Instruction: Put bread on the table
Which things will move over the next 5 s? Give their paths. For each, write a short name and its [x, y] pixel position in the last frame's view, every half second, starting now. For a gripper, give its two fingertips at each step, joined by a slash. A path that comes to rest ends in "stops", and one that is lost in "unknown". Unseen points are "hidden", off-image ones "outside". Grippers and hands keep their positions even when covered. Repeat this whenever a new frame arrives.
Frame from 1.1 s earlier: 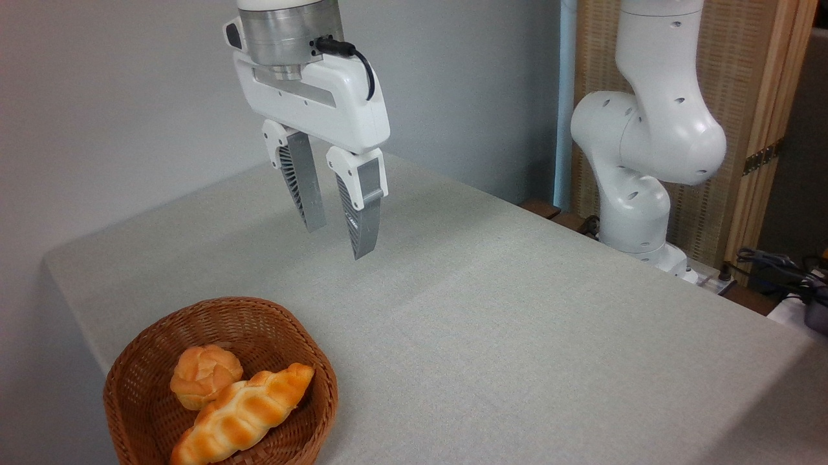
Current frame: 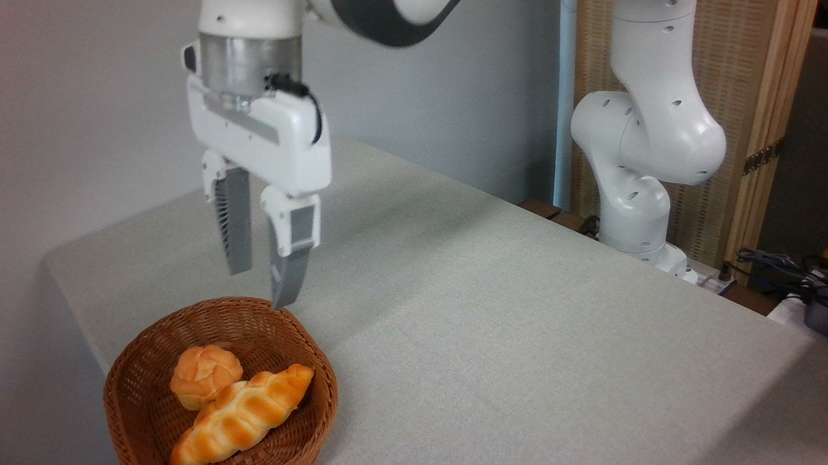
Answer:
round bread bun: [206, 376] [205, 370] [204, 365] [203, 359] [203, 366] [204, 367] [203, 337] [281, 253] [343, 259] [357, 278] [363, 287]
robot gripper: [241, 271]/[285, 305] [227, 299]/[262, 333] [213, 326]/[239, 361] [199, 354]/[216, 389] [203, 362]/[213, 386] [206, 369]/[211, 382] [204, 337]/[210, 348] [281, 253]/[290, 263] [340, 258]/[351, 269] [343, 260]/[364, 283] [331, 247]/[361, 274]

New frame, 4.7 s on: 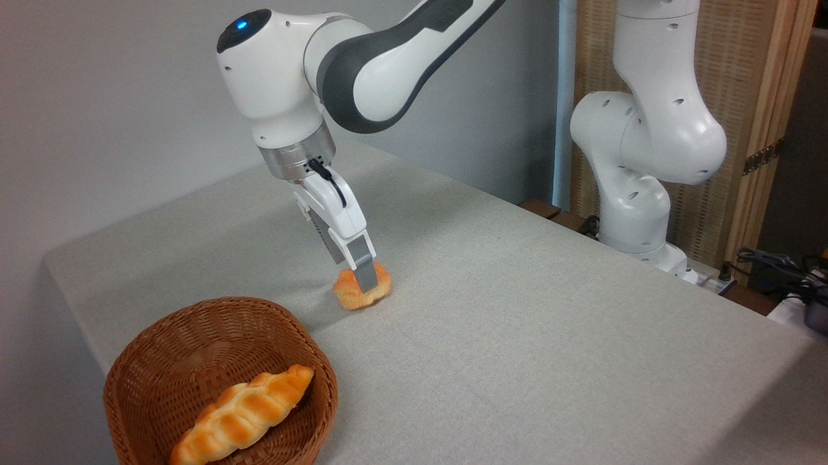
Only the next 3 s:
robot gripper: [344, 261]/[369, 288] [321, 238]/[356, 264] [299, 214]/[343, 240] [310, 217]/[356, 243] stops

